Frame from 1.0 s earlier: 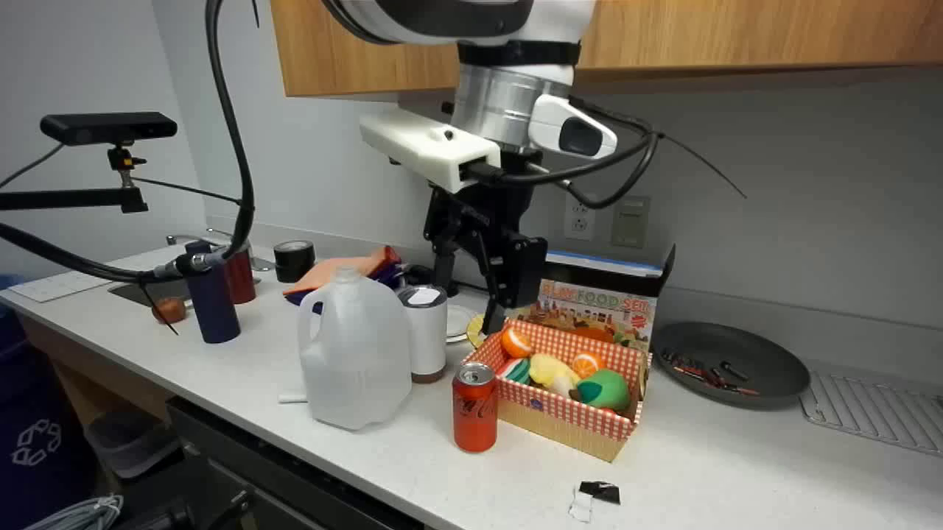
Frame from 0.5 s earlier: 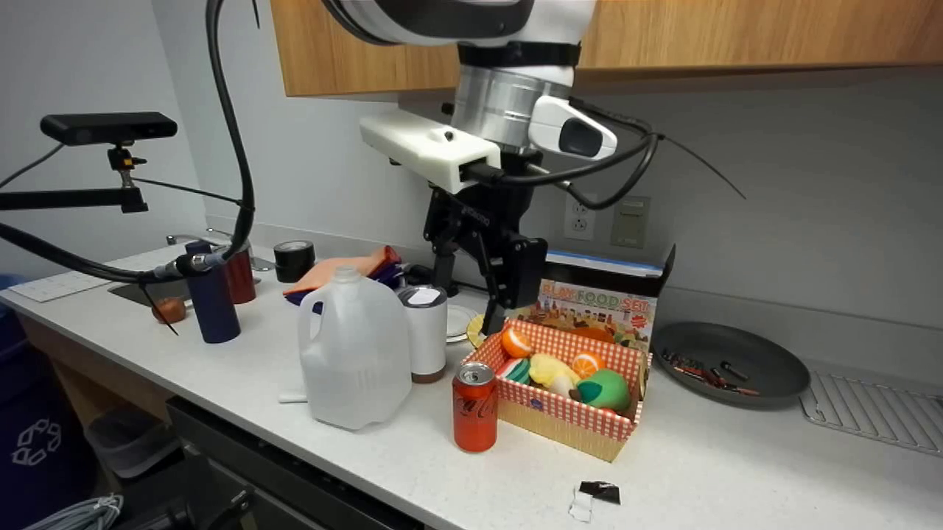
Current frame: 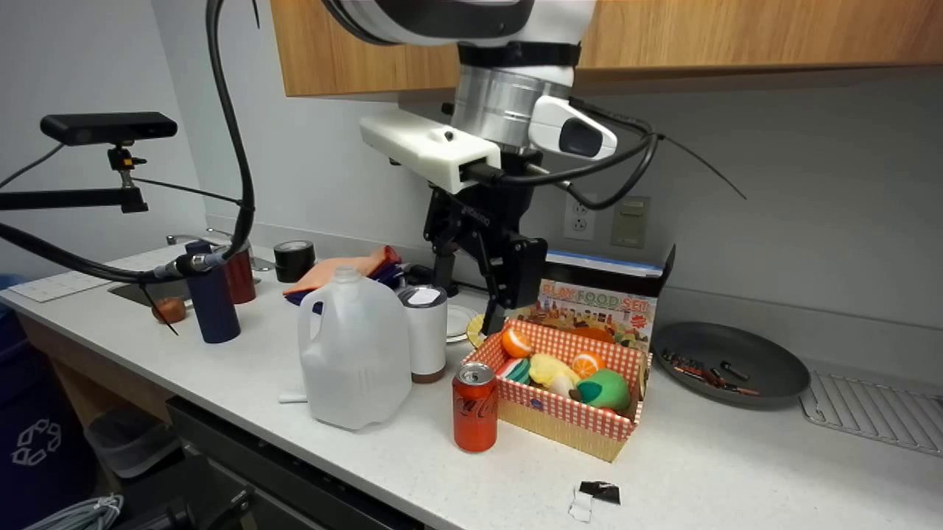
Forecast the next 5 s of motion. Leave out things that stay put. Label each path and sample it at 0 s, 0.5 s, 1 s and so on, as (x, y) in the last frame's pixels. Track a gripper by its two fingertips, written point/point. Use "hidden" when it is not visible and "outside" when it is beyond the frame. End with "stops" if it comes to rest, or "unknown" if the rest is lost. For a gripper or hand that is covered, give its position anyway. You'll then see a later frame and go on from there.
black robot gripper: (439, 290)/(489, 333) (445, 294)/(497, 338) (418, 264)/(502, 305) (389, 230)/(506, 269) outside outside outside outside outside outside outside

